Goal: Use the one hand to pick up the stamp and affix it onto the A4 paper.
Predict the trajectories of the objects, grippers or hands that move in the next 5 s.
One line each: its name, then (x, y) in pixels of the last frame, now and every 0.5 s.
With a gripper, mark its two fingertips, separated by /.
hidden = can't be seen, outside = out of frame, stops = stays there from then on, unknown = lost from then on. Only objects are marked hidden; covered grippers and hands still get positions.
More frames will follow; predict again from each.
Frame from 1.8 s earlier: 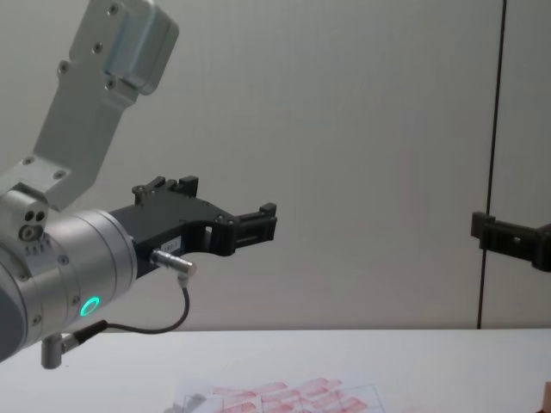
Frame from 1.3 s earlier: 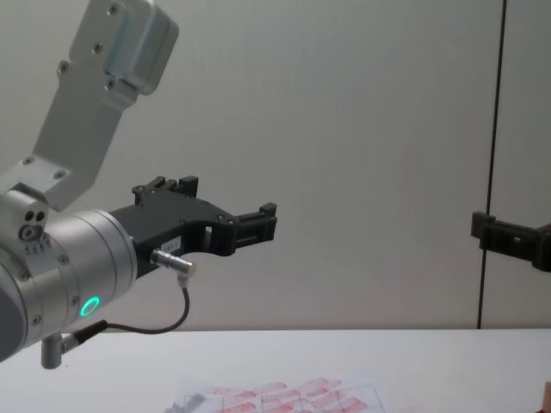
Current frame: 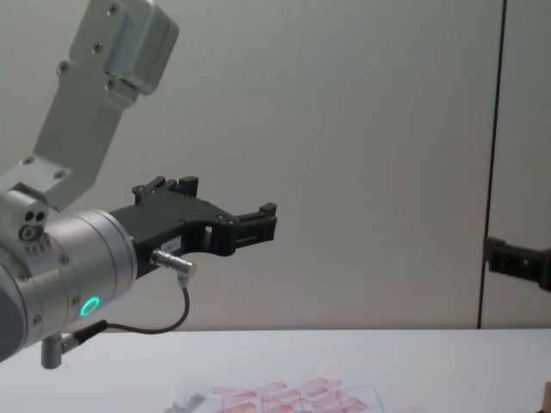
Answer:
wooden stamp: (549, 399) (549, 399) (549, 399) (549, 399) (549, 399) (549, 399) (549, 399) (549, 401) (549, 406) (549, 400) (547, 384)
right gripper: (490, 250)/(549, 230) (510, 300)/(549, 281) (521, 355)/(549, 335) (523, 387)/(549, 367) (534, 402)/(549, 381) (543, 411)/(549, 392) outside outside outside outside outside

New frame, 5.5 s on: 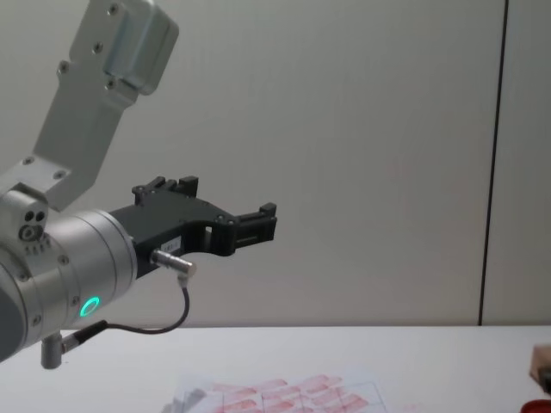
wooden stamp: (546, 368) (497, 317) (413, 338) (355, 392) hidden hidden hidden hidden (374, 401) (451, 371) (528, 341)
right gripper: (543, 377)/(549, 370) (488, 326)/(514, 320) (403, 348)/(429, 340) (346, 398)/(373, 394) outside outside outside outside (369, 402)/(394, 401) (447, 375)/(465, 372) (526, 349)/(537, 342)

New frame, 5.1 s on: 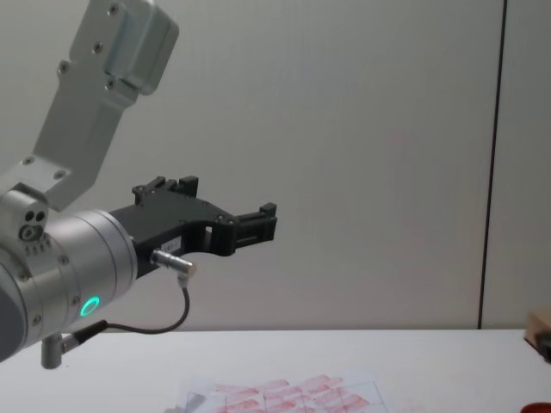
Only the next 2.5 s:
wooden stamp: (543, 335) (546, 361) (549, 388) (549, 399) stops
right gripper: (542, 343)/(549, 336) outside outside outside outside (540, 302)/(549, 283)

